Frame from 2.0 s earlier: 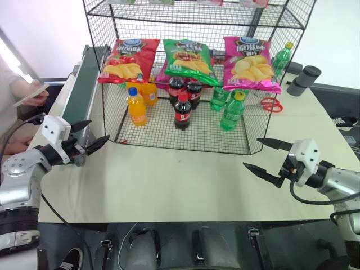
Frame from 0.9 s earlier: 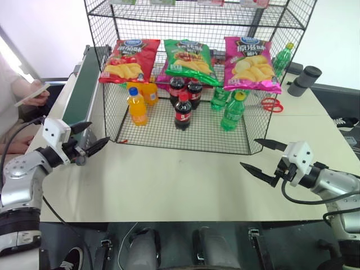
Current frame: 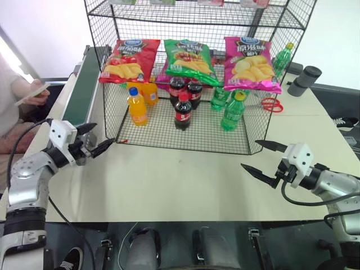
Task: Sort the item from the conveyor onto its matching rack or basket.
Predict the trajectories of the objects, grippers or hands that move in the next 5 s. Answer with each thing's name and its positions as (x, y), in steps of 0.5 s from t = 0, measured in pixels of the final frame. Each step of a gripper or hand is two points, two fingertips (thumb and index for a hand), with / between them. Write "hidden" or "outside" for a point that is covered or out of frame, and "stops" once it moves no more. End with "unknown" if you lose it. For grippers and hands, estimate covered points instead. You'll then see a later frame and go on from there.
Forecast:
green chip bag: (189, 61) (189, 61) (192, 62) (83, 53) (58, 46) (77, 34) (90, 56) (92, 61) (89, 67) (84, 76) (81, 84)
left gripper: (97, 123)/(115, 138) (101, 124)/(119, 139) (103, 124)/(120, 140) (103, 125)/(121, 140) (107, 126)/(125, 141) (107, 126)/(124, 140) (107, 137)/(124, 151) (104, 143)/(120, 155) (98, 145)/(115, 154) (95, 148)/(112, 158) (59, 145)/(81, 162)
right gripper: (255, 141)/(241, 164) (255, 141)/(241, 164) (255, 142)/(242, 165) (255, 144)/(241, 167) (252, 137)/(238, 161) (249, 137)/(236, 160) (246, 143)/(234, 168) (241, 142)/(230, 167) (235, 138)/(225, 163) (224, 137)/(215, 162) (197, 142)/(191, 168)
human hand on the left: (33, 137)/(27, 146) (113, 51)/(124, 36) (175, 47)/(188, 39) (61, 41)/(78, 25) (43, 13)/(53, 15) (79, 32)/(90, 36) (94, 53)/(105, 57) (97, 60)/(106, 64) (13, 157)/(20, 161) (28, 137)/(27, 147) (29, 137)/(29, 147)
human hand on the right: (40, 82)/(49, 93) (42, 84)/(51, 93) (47, 88)/(57, 97) (43, 91)/(51, 101) (39, 83)/(51, 94) (37, 85)/(49, 96) (38, 90)/(48, 99) outside (37, 84)/(48, 96) (32, 84)/(44, 96) (35, 83)/(46, 95)

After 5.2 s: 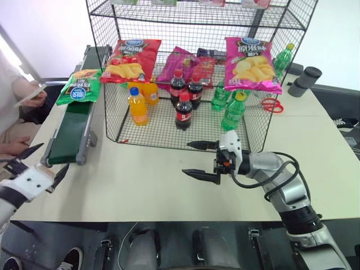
green chip bag: (80, 87) (75, 96) (72, 106) (68, 117) (64, 130) (59, 141) (54, 138) (61, 132) (110, 137) (165, 143) (178, 141)
left gripper: (44, 143)/(69, 164) (37, 151)/(54, 172) (38, 150)/(55, 170) (41, 146)/(58, 166) (44, 143)/(61, 163) (47, 141)/(61, 158) (47, 141)/(53, 146) (54, 134)/(57, 137) (100, 128)/(98, 131) (149, 128)/(146, 130) (160, 126)/(158, 127)
right gripper: (187, 144)/(182, 170) (180, 148)/(177, 175) (178, 143)/(175, 170) (180, 138)/(176, 166) (180, 139)/(176, 166) (181, 139)/(176, 166) (182, 138)/(177, 165) (190, 137)/(185, 163) (208, 139)/(207, 160) (213, 150)/(218, 165) (204, 159)/(206, 178)

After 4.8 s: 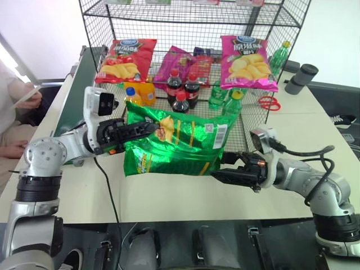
green chip bag: (177, 141) (179, 141) (184, 138) (198, 128) (197, 78) (205, 55) (204, 58) (193, 55) (185, 59) (177, 64) (177, 63)
left gripper: (160, 126)/(157, 128) (161, 125)/(159, 127) (157, 129)/(154, 124) (137, 128)/(140, 126) (118, 114)/(137, 127) (123, 112)/(142, 125) (123, 109)/(146, 121) (125, 110)/(148, 121) (130, 113)/(152, 124) (132, 111)/(155, 123) (133, 111)/(155, 123)
right gripper: (207, 156)/(210, 173) (199, 164)/(200, 184) (200, 163)/(201, 168) (212, 133)/(212, 133) (226, 66)/(223, 59) (230, 51)/(230, 43) (219, 57)/(222, 51) (209, 55)/(212, 49) (197, 59)/(226, 40) (181, 71)/(204, 48) (186, 71)/(228, 64)
human hand on the left: (27, 141)/(25, 150) (27, 141)/(25, 150) (27, 141)/(25, 150) (26, 141)/(24, 151) (25, 142)/(22, 151) (25, 142)/(22, 151) (21, 145)/(19, 154) stops
human hand on the right: (31, 84)/(42, 96) (31, 84)/(42, 96) (31, 84)/(42, 96) (30, 84)/(40, 96) (28, 84)/(39, 96) (28, 84)/(39, 96) (24, 86)/(35, 98) stops

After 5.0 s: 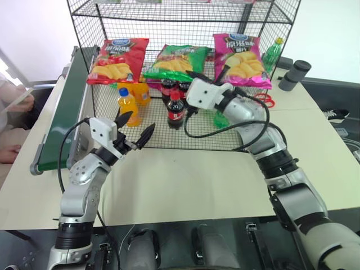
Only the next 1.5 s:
left gripper: (133, 111)/(155, 123) (134, 111)/(156, 123) (134, 113)/(156, 124) (126, 118)/(147, 132)
right gripper: (186, 71)/(228, 64) (188, 67)/(228, 58) (183, 83)/(200, 60) (219, 98)/(236, 72)

